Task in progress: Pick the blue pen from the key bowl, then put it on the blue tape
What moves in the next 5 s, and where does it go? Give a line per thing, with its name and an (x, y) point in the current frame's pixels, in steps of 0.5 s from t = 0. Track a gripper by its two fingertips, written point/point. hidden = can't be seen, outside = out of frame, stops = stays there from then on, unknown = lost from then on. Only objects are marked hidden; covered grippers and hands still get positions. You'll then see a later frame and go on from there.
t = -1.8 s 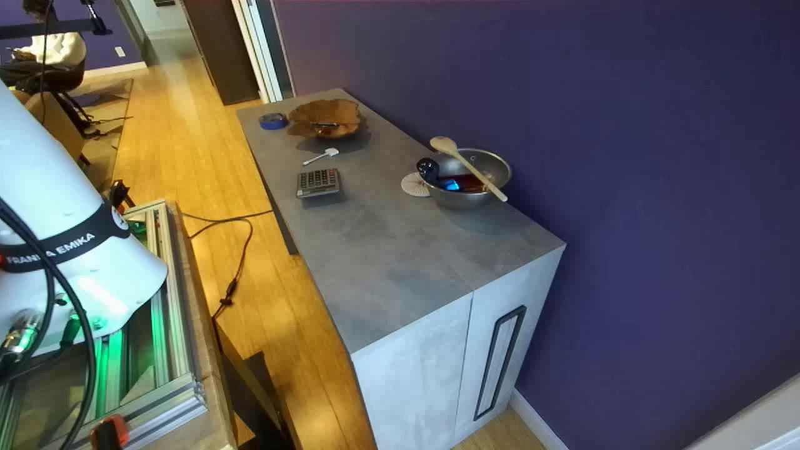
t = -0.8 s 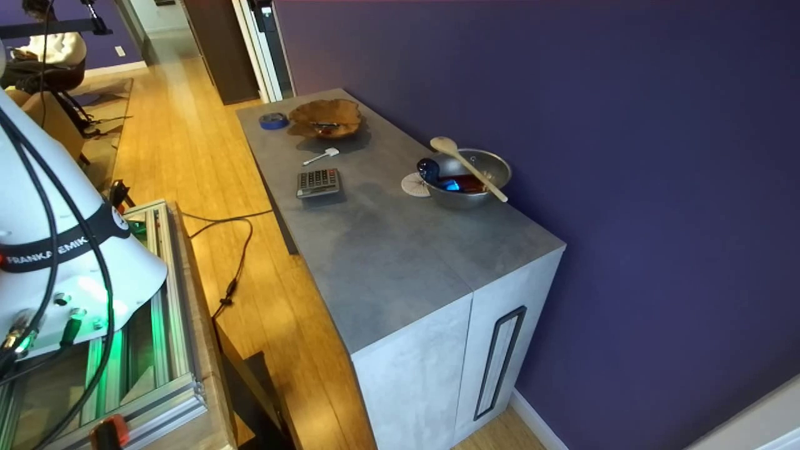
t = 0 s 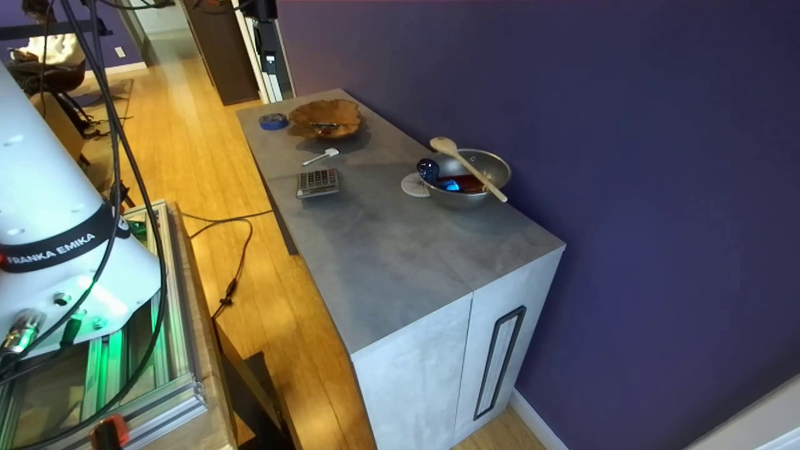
blue pen: (328, 125) (328, 125) (328, 125) (328, 125) (328, 125) (328, 125) (328, 125) (328, 125) (328, 125) (331, 119) (319, 96)
gripper: (273, 74)/(268, 72) (286, 80)/(284, 71) (302, 100)/(304, 85) (304, 110)/(311, 99) (313, 117)/(321, 105) (319, 124)/(325, 117) (319, 126)/(321, 124) (316, 119)/(322, 112) (321, 124)/(325, 118) (325, 125)/(328, 122) (319, 95)/(320, 93)

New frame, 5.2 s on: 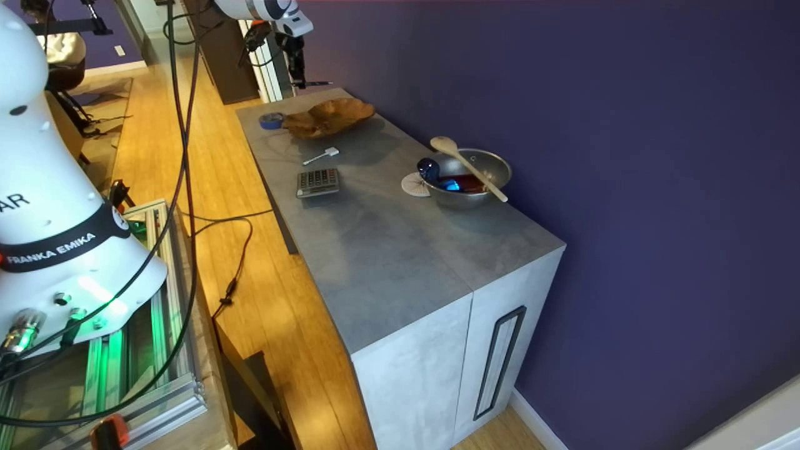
blue pen: (311, 84) (275, 92) (262, 100) (270, 112) stops
gripper: (303, 88)/(304, 86) (270, 95)/(270, 93) (256, 103)/(255, 100) (263, 116)/(262, 114) (264, 116)/(260, 108) (253, 71)/(241, 50) (249, 66)/(236, 45) stops

